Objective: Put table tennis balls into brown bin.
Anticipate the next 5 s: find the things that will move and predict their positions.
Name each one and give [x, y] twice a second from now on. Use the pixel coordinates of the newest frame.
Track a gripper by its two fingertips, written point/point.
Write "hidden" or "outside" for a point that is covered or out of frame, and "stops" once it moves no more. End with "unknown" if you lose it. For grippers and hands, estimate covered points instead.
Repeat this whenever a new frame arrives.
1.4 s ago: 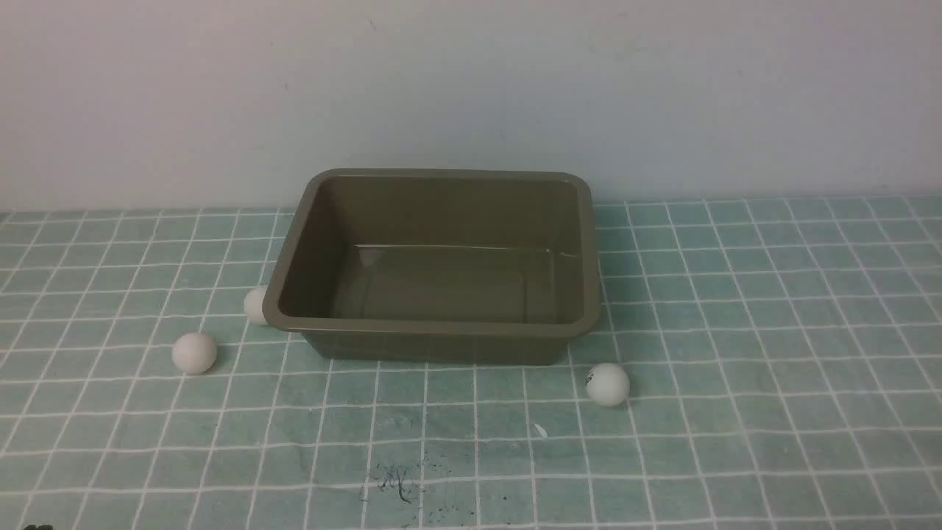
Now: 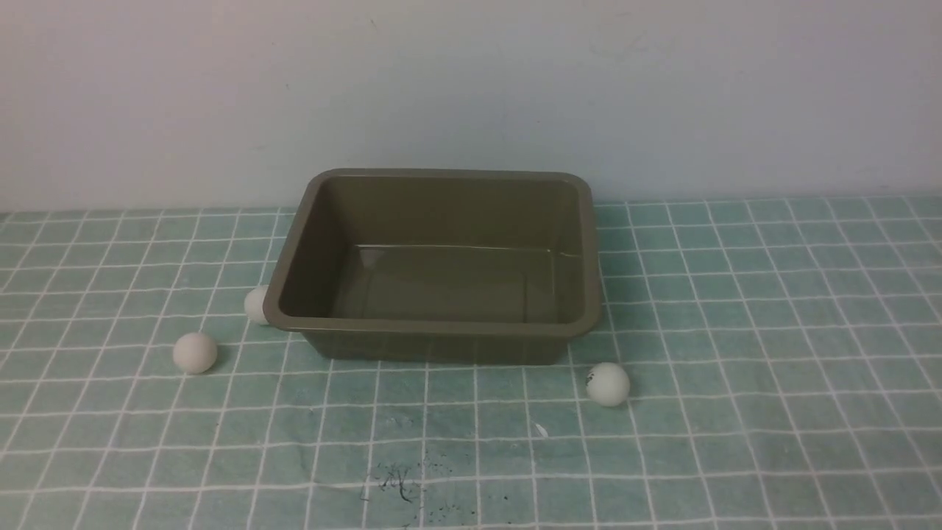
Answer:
white table tennis ball: [194, 353] [192, 354] [189, 354] [187, 355] hidden [390, 325] [434, 328] [478, 330] [483, 330] stops
white table tennis ball: [262, 306] [262, 306] [262, 306] [262, 306] [261, 308] [261, 308] [251, 298] [241, 289] [303, 273] [364, 258] [419, 246]
white table tennis ball: [608, 384] [608, 384] [608, 384] [608, 384] hidden hidden hidden [436, 266] [466, 277] [496, 287] [524, 294]
robot's left gripper: outside [153, 369]/[153, 369] [167, 323]/[216, 328] [179, 355]/[216, 358] [250, 246]/[288, 253] [251, 236]/[281, 239] [219, 297]/[252, 297] [234, 281]/[266, 283] [357, 194]/[394, 205] [253, 73]/[255, 73] outside
robot's right gripper: outside outside [876, 349]/[888, 347] [699, 379]/[749, 360] [587, 393]/[633, 371] [607, 390]/[641, 376] [498, 195]/[549, 183] [790, 99]/[792, 98] outside outside outside

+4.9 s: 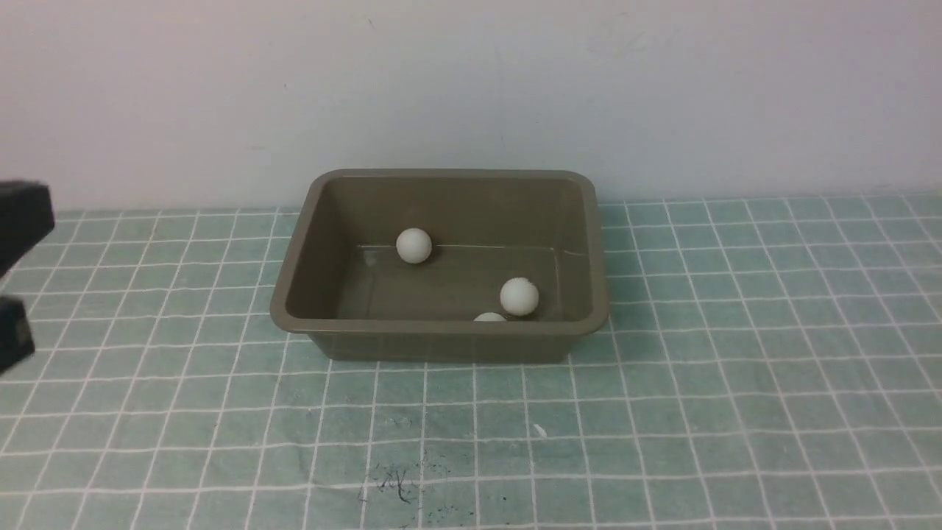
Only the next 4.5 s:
white table tennis ball: [414, 246] [442, 249] [467, 250] [508, 250] [502, 249] [497, 248] [493, 249] [490, 250] [497, 251] [500, 252]
white table tennis ball: [520, 296] [542, 284] [545, 275] [536, 283] stops
robot's left gripper: [27, 193]/[27, 193] outside outside outside stops

